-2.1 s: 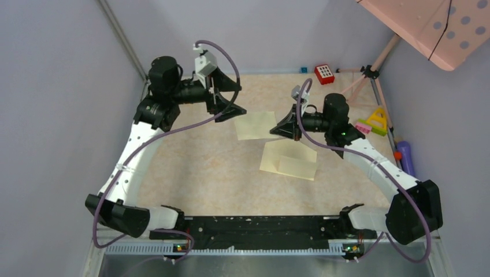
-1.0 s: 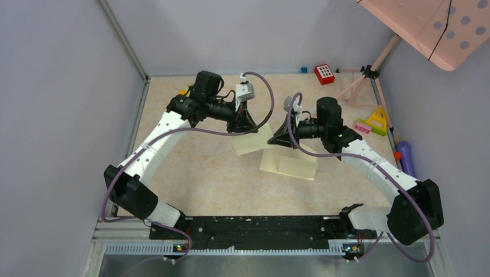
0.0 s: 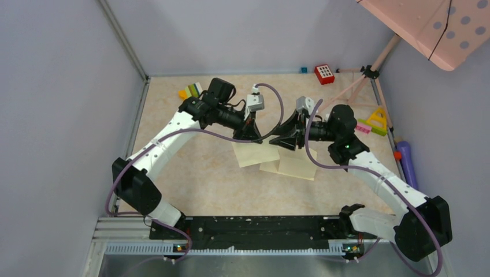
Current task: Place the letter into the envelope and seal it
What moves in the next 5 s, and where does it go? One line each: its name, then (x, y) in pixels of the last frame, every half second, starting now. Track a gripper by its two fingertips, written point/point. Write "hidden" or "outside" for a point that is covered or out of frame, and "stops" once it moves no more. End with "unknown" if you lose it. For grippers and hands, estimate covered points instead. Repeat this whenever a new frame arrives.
robot's left gripper: (262, 141)/(262, 141) (262, 144)/(262, 144) (261, 145)/(261, 145) (262, 140)/(262, 148) (267, 137)/(267, 141) (268, 139)/(268, 140) (260, 140)/(261, 146) (246, 134)/(248, 143) (239, 134)/(241, 143) (238, 132)/(241, 145) (258, 137)/(258, 141)

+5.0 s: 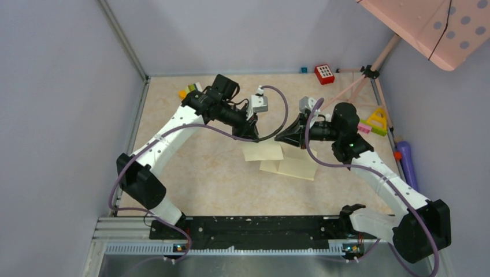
cream paper letter: (263, 148) (271, 143) (290, 151) (293, 151) (296, 152) (297, 152) (297, 152) (297, 154) (297, 155) stops
robot's left gripper: (258, 138)/(258, 140) (268, 136)/(268, 136) (288, 149)/(288, 149) (292, 148)/(292, 148) (295, 148)/(295, 148) (298, 148)/(298, 148) (297, 149)/(297, 149) (298, 152)/(298, 152) (298, 153)/(298, 153) (298, 154)/(298, 154) (300, 156)/(300, 156)
robot's right gripper: (275, 137)/(275, 137) (293, 127)/(303, 107) (328, 119)/(353, 105) (339, 113)/(368, 104) stops

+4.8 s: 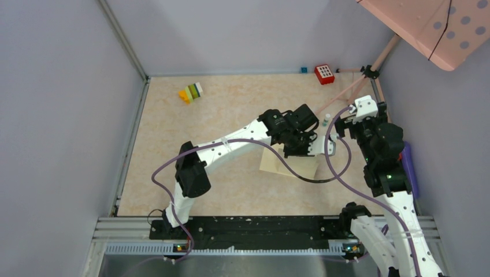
cream paper letter: (297, 158) (298, 160) (298, 162) (299, 163) (298, 165) (298, 165) (298, 167) (298, 170) (298, 170) (290, 158) (273, 124)
robot's left gripper: (299, 155)/(299, 155) (301, 157)/(301, 157) (303, 159)/(303, 159) (301, 160)/(301, 160) (300, 162)/(300, 162) (300, 162)/(300, 162) (300, 161)/(300, 164) (298, 163)/(297, 168) (297, 166)/(297, 166) (289, 155)/(289, 155) (264, 118)/(264, 118)
robot's right gripper: (340, 115)/(368, 105) (340, 115)/(368, 105) (340, 115)/(368, 105) (339, 115)/(367, 105) (339, 115)/(367, 105) (339, 115)/(367, 105) (339, 115)/(367, 105) (339, 115)/(367, 105) (339, 115)/(367, 105) (334, 115)/(361, 105) (317, 98)/(341, 86)

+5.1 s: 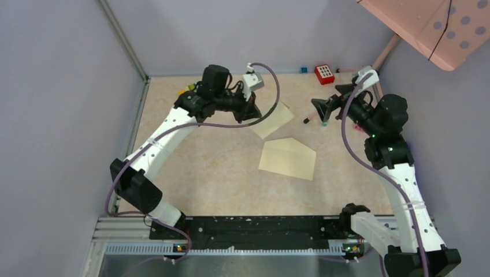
cream paper letter: (271, 119) (264, 109) (263, 102) (265, 103) (265, 105) (266, 107) (266, 108) (269, 107) (275, 105) stops
robot's left gripper: (262, 115)/(262, 115) (249, 105)/(249, 105) (252, 101)/(252, 101) (252, 102)/(252, 102) (254, 104)/(254, 104) (254, 106)/(254, 107) (255, 107)/(255, 107) (254, 108)/(255, 112) (254, 115)/(254, 116) stops
robot's right gripper: (313, 98)/(335, 86) (296, 110)/(303, 97) (283, 118)/(285, 105) (272, 121)/(273, 111) (268, 119)/(267, 117) (267, 118)/(267, 118) (267, 119)/(267, 113) (272, 112)/(272, 112) (276, 112)/(276, 111) (277, 116)/(277, 109) (277, 112)/(277, 112)

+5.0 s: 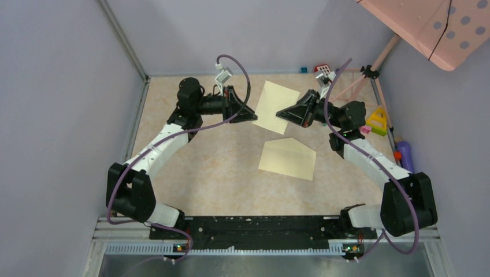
cream paper letter: (276, 108) (275, 111) (275, 115) (275, 115) (275, 114) (275, 114) (274, 113) (279, 109) (327, 81) (345, 80) (352, 80)
robot's left gripper: (257, 114)/(257, 116) (258, 103)/(258, 107) (262, 101)/(262, 103) (260, 103)/(262, 105) (262, 103)/(262, 107) (266, 108)/(266, 108) (265, 105)/(265, 105) (263, 105)/(264, 108) (259, 125)/(265, 133) (272, 151)/(275, 163) (272, 156)/(274, 168)
robot's right gripper: (277, 112)/(277, 112) (276, 114)/(276, 114) (275, 119)/(275, 119) (276, 119)/(276, 119) (276, 119)/(276, 119) (276, 121)/(276, 117) (277, 120)/(277, 117) (281, 114)/(281, 114) (325, 89)/(326, 89) (349, 86)/(350, 86) (350, 86)/(351, 86)

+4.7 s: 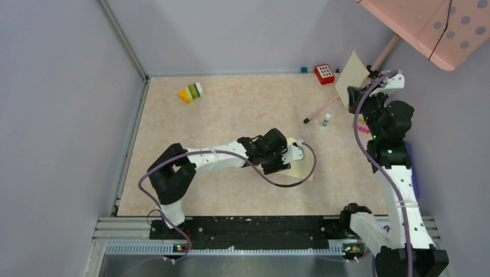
cream paper letter: (352, 80) (352, 80) (351, 80) (340, 85) (311, 98) (309, 99) (310, 98) (315, 96) (307, 104) (291, 120) (286, 130)
cream envelope with pointed flap: (288, 159) (288, 159) (282, 158) (260, 150) (260, 150) (260, 150) (266, 146) (273, 144) stops
robot's left gripper: (273, 157)/(275, 169) (269, 156)/(271, 167) (257, 150)/(259, 161) (229, 127)/(234, 137) (228, 133)/(234, 143) (224, 137)/(229, 147) (235, 122)/(240, 131) (245, 118)/(251, 127) (222, 114)/(234, 117) (239, 139)/(252, 134) (249, 143)/(260, 137)
robot's right gripper: (350, 86)/(351, 86) (350, 86)/(350, 86) (349, 87)/(349, 87) (338, 90)/(339, 90) (307, 106)/(307, 105) (309, 104)/(309, 104) (310, 104)/(310, 103) (316, 101)/(316, 101) (311, 103)/(311, 103) (293, 125)/(293, 125) (289, 137)/(289, 137)

